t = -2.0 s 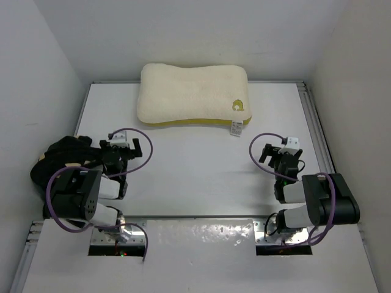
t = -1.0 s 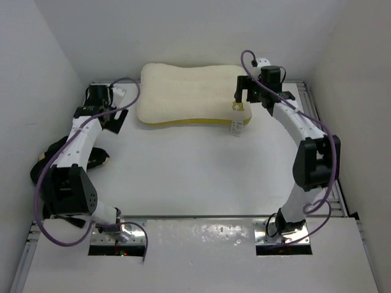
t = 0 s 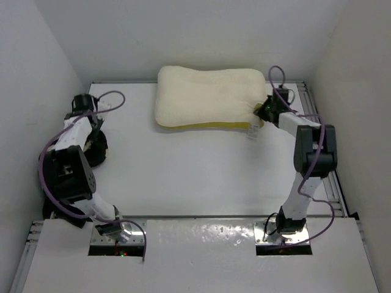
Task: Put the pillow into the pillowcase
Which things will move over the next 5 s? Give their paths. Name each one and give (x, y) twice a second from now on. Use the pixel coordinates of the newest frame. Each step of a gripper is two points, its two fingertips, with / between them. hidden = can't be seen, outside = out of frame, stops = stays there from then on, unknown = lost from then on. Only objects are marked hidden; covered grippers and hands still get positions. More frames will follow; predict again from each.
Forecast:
cream pillow with yellow edge: (211, 98) (249, 102) stops
black pillowcase with beige flowers: (75, 160) (130, 116) (169, 106) (161, 121) (159, 129) (151, 127) (104, 108) (125, 123) (122, 138) (121, 140) (125, 141)
robot's left gripper: (88, 137)/(88, 137) (136, 56)/(136, 56) (146, 83)/(146, 83) (115, 116)/(132, 129) (126, 117)/(143, 121) (124, 115)/(124, 115) (54, 33)/(54, 33) (197, 118)/(205, 132) (115, 97)/(121, 100) (110, 151)/(122, 163) (120, 158)/(120, 158)
robot's right gripper: (258, 112)/(258, 112) (278, 107)/(299, 114) (213, 107)/(231, 98) (197, 126)/(197, 126) (164, 152)/(168, 149) (164, 157)/(176, 150) (179, 125)/(193, 120) (229, 106)/(246, 110) (211, 120)/(224, 120) (190, 129)/(203, 132) (205, 134)/(205, 134)

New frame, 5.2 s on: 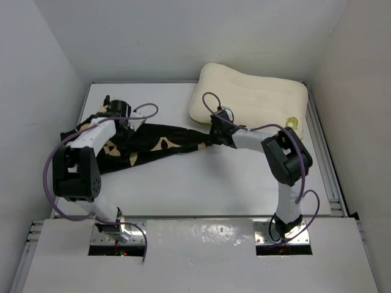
black pillowcase with beige flowers: (127, 142) (136, 133) (153, 95) (146, 77) (160, 109) (173, 136) (176, 147) (174, 147) (175, 140) (172, 132) (158, 135)
robot's left gripper: (120, 146)/(120, 146) (106, 89)/(106, 89) (92, 30)/(92, 30) outside (65, 26)/(66, 26) (153, 136)/(155, 157) (117, 133)/(124, 135) (91, 153)/(108, 154) (96, 157)/(98, 157) (90, 110)/(90, 110) (69, 94)/(69, 94)
robot's right gripper: (211, 138)/(211, 138) (218, 132)/(218, 132) (233, 67)/(233, 67) (231, 36)/(231, 36) (258, 69)/(258, 69) (274, 124)/(292, 135) (225, 107)/(245, 107) (157, 141)/(172, 131) (175, 128)/(175, 128) (210, 54)/(210, 54) (248, 96)/(248, 96)

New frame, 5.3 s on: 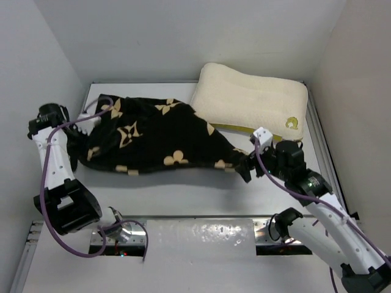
black pillowcase with beige flowers: (150, 137) (153, 149) (154, 154) (143, 151) (129, 145) (124, 153) (121, 153) (117, 153) (111, 154) (110, 154) (118, 154)
robot's left gripper: (77, 155)/(84, 159) (70, 151)/(75, 154) (71, 150)/(91, 154) (88, 180)/(91, 182) (137, 153)/(136, 173) (113, 101)/(122, 108) (126, 124)/(128, 125) (82, 148)/(82, 148) (99, 140)/(99, 140) (95, 140)/(95, 140) (93, 147)/(93, 147)
robot's right gripper: (235, 166)/(251, 153) (238, 152)/(243, 149) (230, 167)/(249, 166) (212, 136)/(212, 136) (165, 76)/(183, 73) (204, 114)/(216, 116) (188, 129)/(190, 129) (160, 76)/(175, 80) (148, 135)/(153, 134) (129, 181)/(140, 175) (169, 134)/(169, 134)

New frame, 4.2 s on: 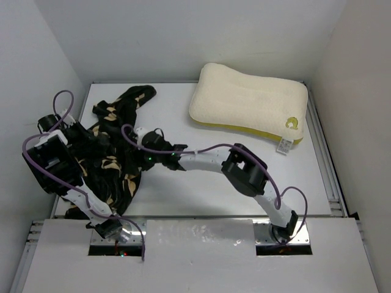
black pillowcase with beige flowers: (109, 154) (111, 154) (126, 153) (141, 153) (142, 154) (143, 154) (148, 153) (156, 153) stops
robot's left gripper: (95, 138)/(95, 138) (94, 144)/(94, 144) (100, 150)/(100, 150) (99, 172)/(110, 175) (141, 132)/(145, 137) (148, 141)/(148, 141) (134, 119)/(134, 119) (146, 124)/(153, 129) (167, 129)/(171, 137) (165, 133)/(169, 140) (166, 137)/(168, 141)
robot's right gripper: (129, 169)/(140, 162) (130, 178)/(130, 178) (189, 98)/(189, 98) (178, 106)/(193, 110) (207, 136)/(213, 136) (199, 150)/(211, 154) (223, 141)/(223, 141) (221, 139)/(232, 142) (226, 144)/(238, 148) (230, 147)/(241, 151) (231, 150)/(243, 153)

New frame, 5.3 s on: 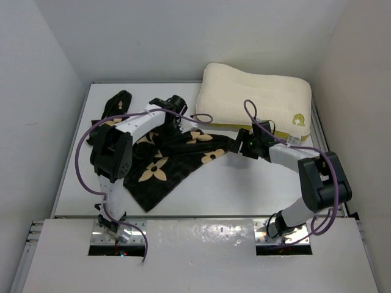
cream pillow with yellow edge: (254, 101) (254, 101) (254, 101) (253, 101) (254, 101) (256, 99) (245, 113) (219, 153) (216, 158) (216, 159) (216, 161)
robot's left gripper: (163, 139)/(165, 145) (162, 135)/(162, 135) (152, 117)/(152, 117) (152, 122)/(152, 122) (151, 123)/(151, 123) (151, 122)/(151, 122) (155, 116)/(155, 116) (158, 117)/(158, 117) (160, 119)/(160, 119) (159, 124)/(159, 124) (160, 125)/(160, 125)
robot's right gripper: (232, 150)/(243, 153) (230, 151)/(240, 154) (230, 105)/(249, 98) (226, 124)/(236, 108) (237, 137)/(243, 120) (246, 112)/(246, 112) (256, 118)/(256, 118) (210, 186)/(219, 166) (180, 127)/(190, 114) (178, 135)/(183, 122) (180, 138)/(180, 138)

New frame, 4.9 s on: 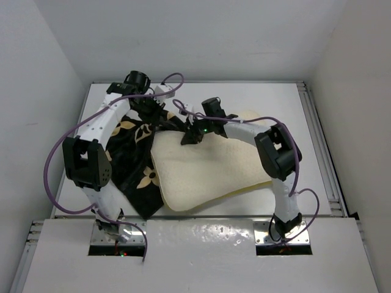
cream pillow with yellow edge: (214, 161) (222, 162) (226, 162) (227, 161) (227, 161) (227, 161) (225, 161) (223, 156) (219, 146) stops
black pillowcase with beige flowers: (148, 153) (150, 143) (150, 139) (150, 137) (150, 137) (150, 135) (150, 132) (149, 128) stops
robot's left gripper: (159, 124)/(159, 124) (167, 131)/(167, 131) (178, 129)/(180, 136) (151, 138)/(152, 139) (151, 160)/(156, 167) (156, 159)/(156, 159) (157, 152)/(157, 152) (164, 146)/(164, 146) (162, 165)/(162, 175) (167, 116)/(176, 130) (168, 110)/(180, 122)
robot's right gripper: (182, 142)/(182, 141) (197, 123)/(197, 123) (210, 113)/(223, 117) (221, 113)/(222, 113) (202, 139)/(206, 136) (196, 159)/(209, 143) (187, 166)/(195, 154) (188, 141)/(188, 141) (178, 142)/(189, 140) (208, 131)/(222, 132) (260, 145)/(277, 155)

